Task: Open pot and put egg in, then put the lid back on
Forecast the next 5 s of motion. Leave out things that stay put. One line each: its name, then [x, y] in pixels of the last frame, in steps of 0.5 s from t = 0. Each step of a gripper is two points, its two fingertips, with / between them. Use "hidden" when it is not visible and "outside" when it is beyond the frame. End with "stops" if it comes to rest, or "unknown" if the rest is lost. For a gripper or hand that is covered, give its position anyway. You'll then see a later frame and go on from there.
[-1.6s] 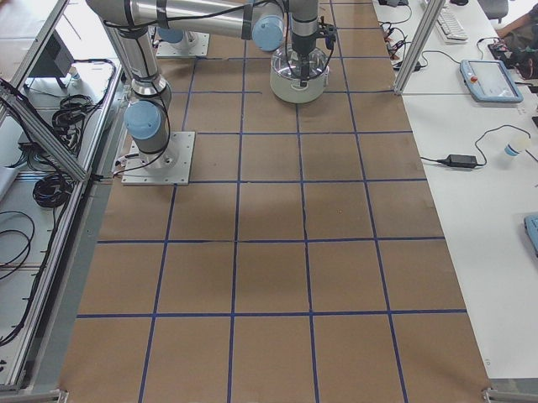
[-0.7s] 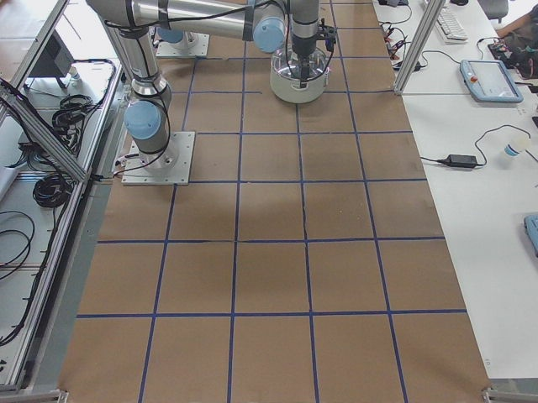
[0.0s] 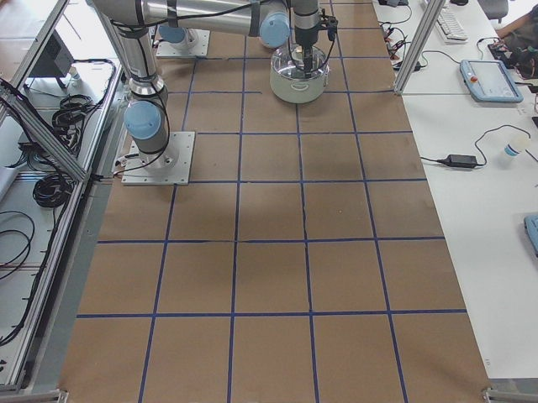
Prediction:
glass pot lid: [299, 63] [299, 63] [299, 63] [299, 63] [299, 63] [299, 63] [299, 63] [301, 60] [306, 59] [313, 62] [319, 66]
robot's left gripper: outside/[281, 2] [278, 0]/[278, 11] [273, 12]/[274, 22] [272, 25]/[273, 35] [272, 27]/[273, 37] [275, 26]/[275, 36] [277, 27]/[278, 37] [276, 29]/[277, 39] [275, 32]/[276, 41] stops
robot's right gripper: [306, 54]/[307, 70] [308, 42]/[306, 56] [305, 41]/[303, 56] [302, 47]/[301, 60] [302, 49]/[301, 59] [301, 50]/[301, 59] [302, 50]/[301, 58] [304, 46]/[304, 54] [309, 44]/[308, 52] [318, 49]/[317, 58] [323, 56]/[321, 65]

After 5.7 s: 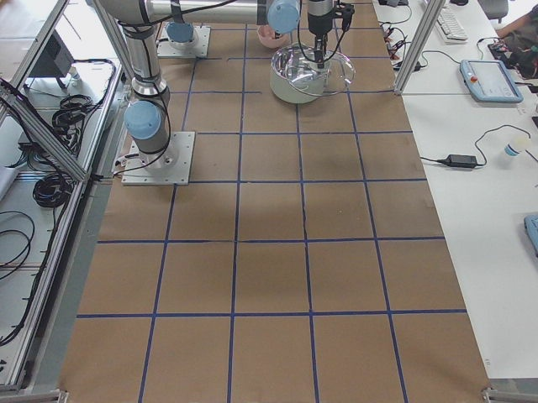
glass pot lid: [320, 72] [321, 74] [320, 75] [319, 76] [319, 76] [319, 73] [318, 68] [318, 63] [310, 58] [302, 56] [301, 58]
brown egg: [276, 34] hidden hidden [301, 52] [303, 58] [304, 61] [305, 64] stops
robot's left gripper: [276, 34]/[276, 39] [283, 23]/[284, 28] [293, 20]/[294, 26] [301, 50]/[302, 56] [303, 61]/[303, 68] [301, 34]/[302, 46] outside/[283, 5] outside outside outside outside
robot's right gripper: [323, 58]/[321, 67] [323, 59]/[321, 68] [323, 59]/[321, 69] [323, 61]/[321, 70] [323, 61]/[322, 71] [323, 61]/[321, 71] [322, 58]/[321, 67] [320, 48]/[319, 57] [311, 42]/[309, 51] [305, 42]/[303, 51] [304, 44]/[301, 52]

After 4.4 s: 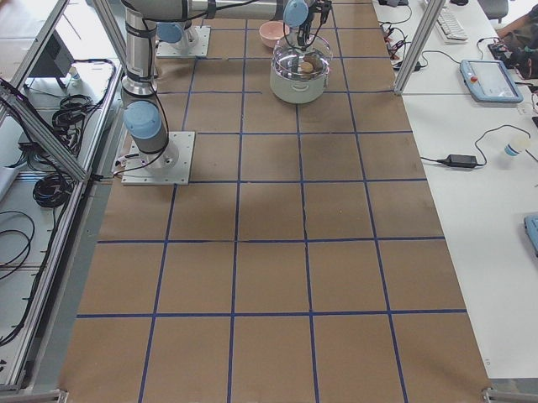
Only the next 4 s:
robot's right gripper: [306, 42]/[303, 50] [304, 44]/[302, 52] [304, 45]/[301, 53] [304, 46]/[301, 54] [303, 47]/[301, 56] [304, 47]/[301, 56] [304, 46]/[301, 56] [316, 43]/[313, 55] [324, 50]/[319, 68]

